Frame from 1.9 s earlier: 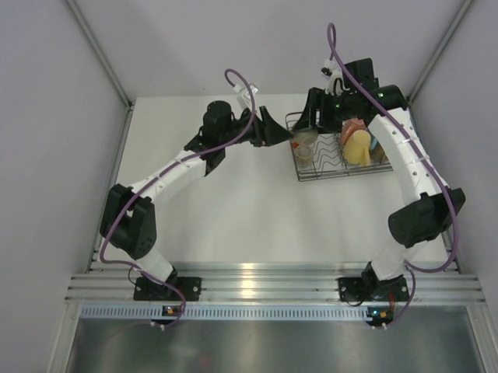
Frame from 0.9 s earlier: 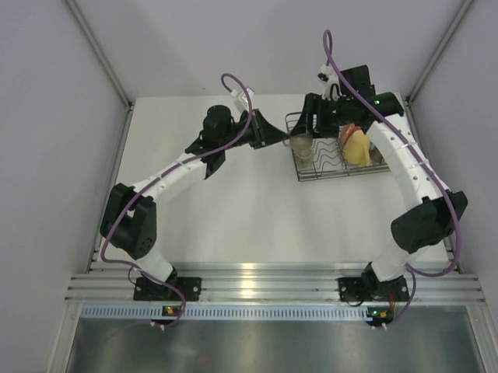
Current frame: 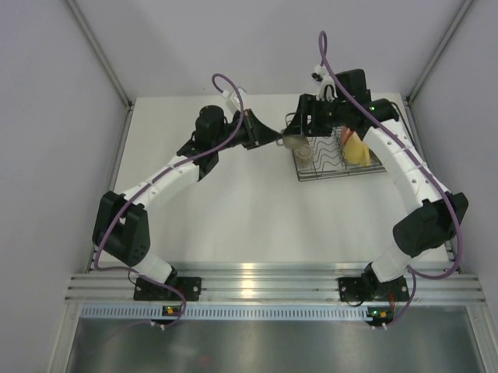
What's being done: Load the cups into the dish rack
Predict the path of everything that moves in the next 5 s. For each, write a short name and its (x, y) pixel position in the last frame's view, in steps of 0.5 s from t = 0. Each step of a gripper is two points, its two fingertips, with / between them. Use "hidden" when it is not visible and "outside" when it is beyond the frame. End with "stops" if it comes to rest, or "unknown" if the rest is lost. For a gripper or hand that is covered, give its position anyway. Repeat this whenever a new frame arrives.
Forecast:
grey-beige mug: (293, 141) (290, 144) (290, 150) (288, 147) (290, 143) (285, 140) (283, 134) (282, 133) (282, 131) (291, 132) (321, 131)
robot's left gripper: (280, 137)/(281, 136) (278, 140)/(279, 140) (278, 149)/(279, 149) (273, 144)/(274, 143) (278, 144)/(278, 142) (275, 144)/(275, 142) (273, 141)/(273, 139) (271, 140)/(271, 137) (271, 139)/(271, 136) (273, 146)/(272, 129) (266, 149)/(276, 136)
robot's right gripper: (287, 133)/(301, 133) (285, 135)/(299, 136) (280, 118)/(297, 118) (292, 127)/(310, 121) (296, 134)/(316, 127) (280, 139)/(300, 135) (276, 137)/(296, 136) (275, 133)/(291, 133) (276, 133)/(293, 133) (284, 132)/(302, 134) (314, 129)/(334, 131)

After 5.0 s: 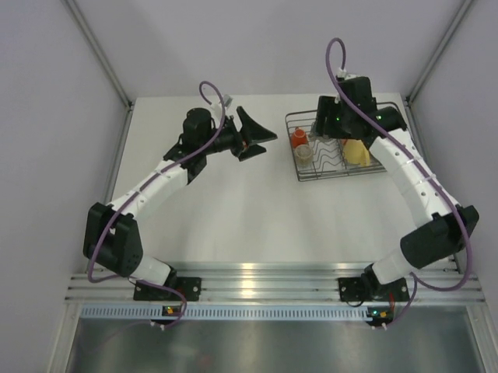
grey-beige mug: (321, 131) (318, 145) (315, 155) (313, 162) (313, 164) (315, 167) (317, 170) (319, 173) stops
robot's left gripper: (266, 149)/(276, 136) (261, 160)/(273, 147) (259, 160)/(271, 147) stops
robot's right gripper: (314, 129)/(334, 131) (308, 149)/(325, 148) (305, 162)/(322, 160) (304, 165)/(321, 162) (304, 169)/(320, 166) (304, 171)/(320, 168) (306, 173)/(322, 169) (312, 178)/(328, 173) (309, 178)/(331, 171) (316, 172)/(334, 165) (317, 154)/(321, 153)

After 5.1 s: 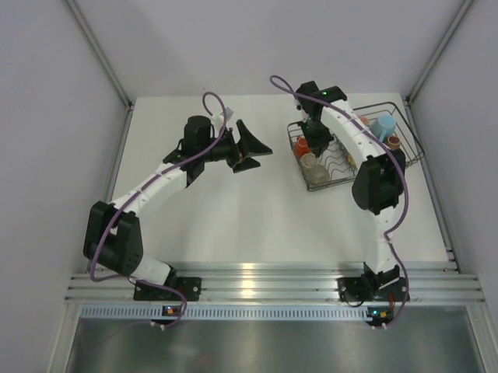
robot's right gripper: (317, 156)/(318, 156) (314, 163)/(314, 163) (313, 167)/(313, 167) (313, 165)/(313, 165) (312, 163)/(312, 163) (309, 155)/(309, 155) (309, 137)/(309, 137) (319, 148)/(319, 148) (327, 181)/(327, 181) (325, 179)/(325, 179) (324, 176)/(324, 176)

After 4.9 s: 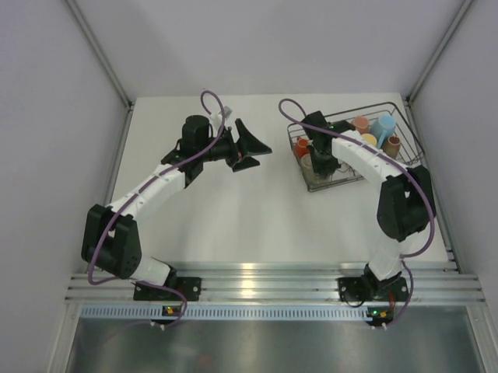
grey-beige mug: (318, 174) (316, 169) (313, 162) (309, 155) (308, 153) (308, 152) (308, 157) stops
robot's right gripper: (324, 176)/(324, 176) (320, 167)/(320, 167) (315, 156)/(315, 156) (309, 145)/(309, 145) (307, 142)/(308, 142) (303, 135)/(318, 133) (295, 155)/(303, 154) (298, 157)/(305, 156) (301, 154)/(307, 153) (303, 158)/(309, 158) (305, 157)/(305, 157)

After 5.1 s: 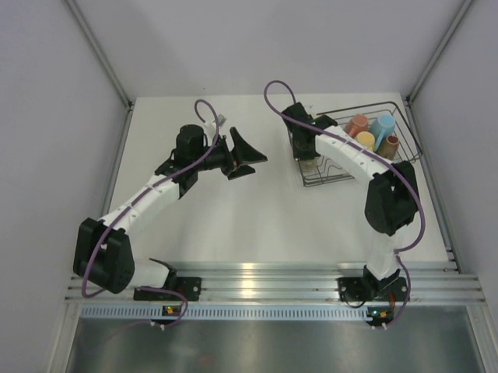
grey-beige mug: (308, 160) (308, 161) (308, 156) (308, 157) (308, 158) (309, 161) (309, 161) (311, 164) (313, 168) stops
robot's right gripper: (305, 158)/(305, 158) (305, 162)/(309, 162) (302, 148)/(306, 148) (299, 149)/(304, 149) (299, 153)/(306, 153) (304, 160)/(307, 160) (306, 159)/(309, 159) (312, 167)/(315, 167) (312, 174)/(314, 174) stops

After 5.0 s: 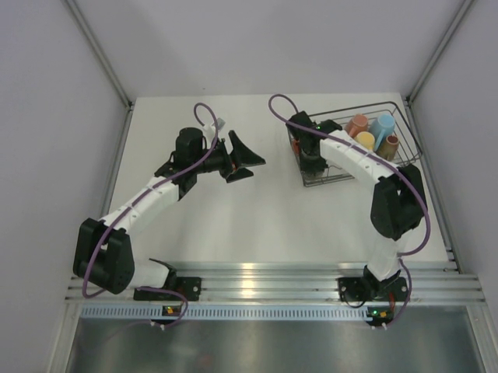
grey-beige mug: (313, 169) (312, 166) (311, 159) (310, 155) (309, 150) stops
wire dish rack: (352, 144) (353, 141) (353, 138) (354, 135) (355, 133) stops
small orange cup: (300, 145) (300, 140) (301, 134) (303, 130) (305, 126) (305, 122) stops
small speckled cream cup: hidden hidden hidden (306, 145) (306, 140) (306, 136) stops
salmon pink mug: (356, 127) (357, 125) (359, 122) (361, 120) (363, 119) (363, 118) (363, 117) (363, 117) (363, 117) hidden (364, 118)
light blue mug: (381, 128) (383, 127) (385, 126) (386, 124) stops
robot's left gripper: (253, 173)/(264, 161) (253, 173)/(264, 161) (253, 173)/(264, 161) (253, 170)/(265, 159) (252, 168)/(264, 157) stops
robot's right gripper: (312, 174)/(315, 174) (312, 170)/(315, 170) (312, 164)/(314, 163) (318, 160)/(321, 159) (319, 156)/(321, 155) (317, 154)/(319, 153) (316, 154)/(321, 152) (310, 152)/(320, 147) (312, 151)/(321, 147) (322, 151)/(332, 146) (314, 153)/(322, 149)

